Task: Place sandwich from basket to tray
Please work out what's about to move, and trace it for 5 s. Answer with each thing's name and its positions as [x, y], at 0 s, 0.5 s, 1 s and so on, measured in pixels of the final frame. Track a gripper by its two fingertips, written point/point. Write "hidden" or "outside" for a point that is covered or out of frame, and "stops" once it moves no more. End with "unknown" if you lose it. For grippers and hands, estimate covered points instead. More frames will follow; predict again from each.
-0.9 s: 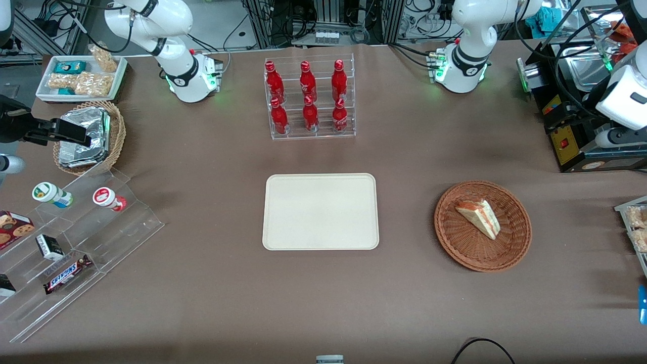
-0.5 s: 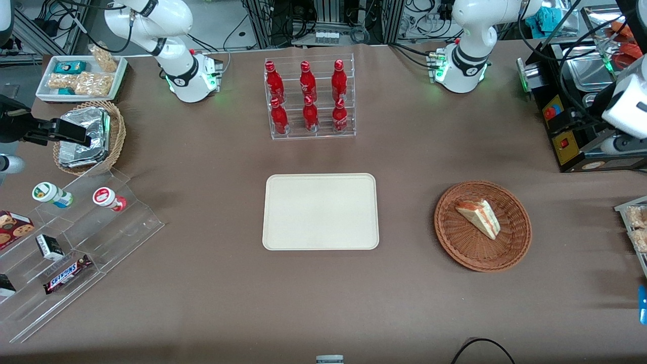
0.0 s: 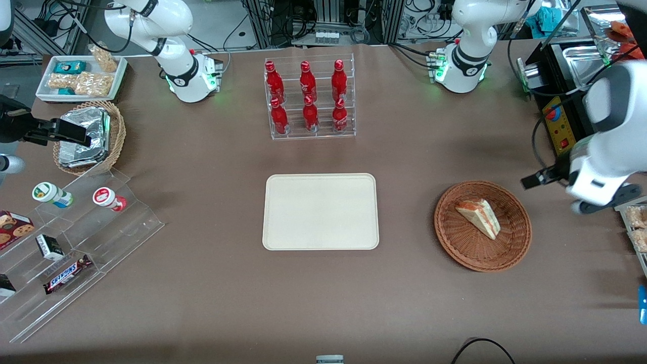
triangular sandwich: [480, 216] [480, 216] [480, 216] [480, 216] [480, 216] [479, 215] [472, 208] [447, 199] [391, 189] [361, 188] [346, 193]
gripper: [524, 184]/[556, 172] [498, 206]/[519, 186] [481, 218]/[498, 198] [480, 223]/[497, 202] [476, 228]/[491, 206] [474, 225]/[484, 209] [475, 207]/[479, 203] [449, 197]/[453, 195] [392, 180]/[397, 179] [336, 179]/[340, 178] [325, 192]/[334, 191]

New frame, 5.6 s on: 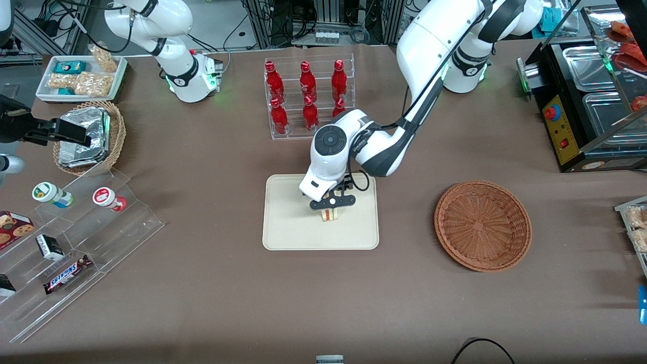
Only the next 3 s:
gripper: [314, 196]/[340, 192] [343, 189]/[372, 182] [431, 154]/[467, 150] [502, 126]/[542, 124] [537, 110]/[580, 107] [535, 105]/[578, 102] [547, 122]/[587, 118]

